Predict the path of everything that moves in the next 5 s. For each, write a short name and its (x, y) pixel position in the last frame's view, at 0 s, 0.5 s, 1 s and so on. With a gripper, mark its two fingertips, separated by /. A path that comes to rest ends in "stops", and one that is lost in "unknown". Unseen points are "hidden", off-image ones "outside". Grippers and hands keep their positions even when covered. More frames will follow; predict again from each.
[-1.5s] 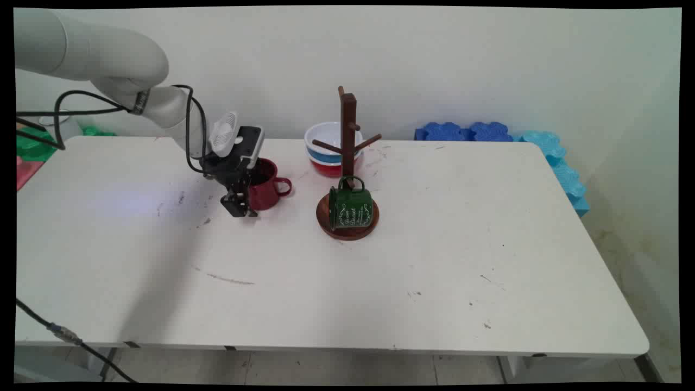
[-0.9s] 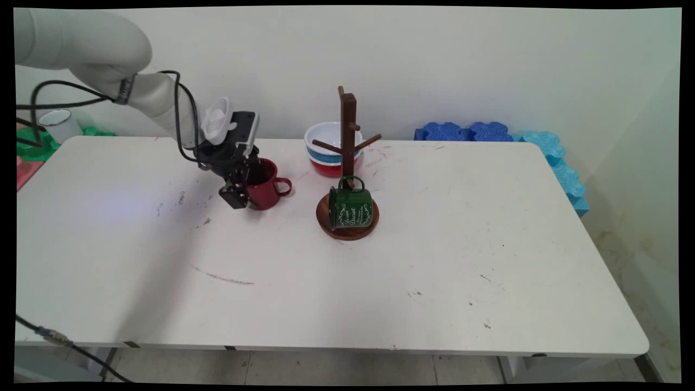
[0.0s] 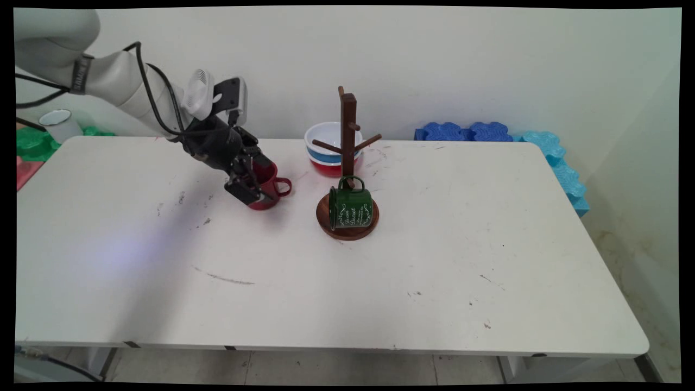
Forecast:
black robot gripper: (268, 201)/(269, 168) (292, 200)/(285, 171) (315, 200)/(300, 173) (328, 204)/(310, 181) (340, 211)/(321, 190) (350, 215)/(331, 195) (359, 219)/(340, 200) (366, 221)/(350, 205) (364, 217)/(360, 211) stops

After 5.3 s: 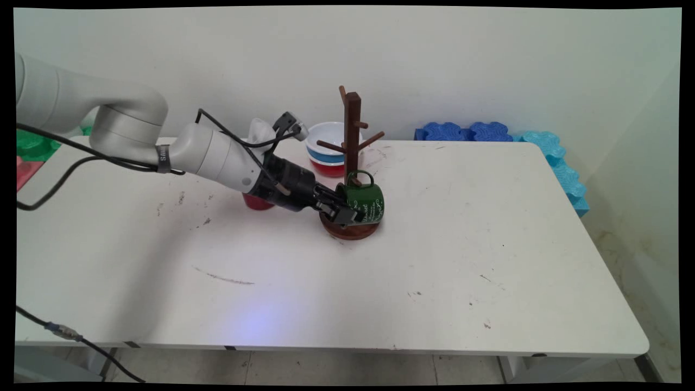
green patterned mug: (362, 202) (362, 207) (362, 211) (346, 206) (323, 205) (298, 208) (275, 211) (255, 212) (236, 210) (228, 209) (226, 210)
black robot gripper: (364, 216)/(361, 210) (363, 222)/(359, 215) (361, 227)/(357, 221) (344, 224)/(341, 217) (318, 223)/(317, 216) (291, 225)/(291, 219) (266, 228)/(267, 222) (244, 228)/(246, 222) (224, 225)/(227, 219) (215, 224)/(218, 217) (214, 225)/(217, 219)

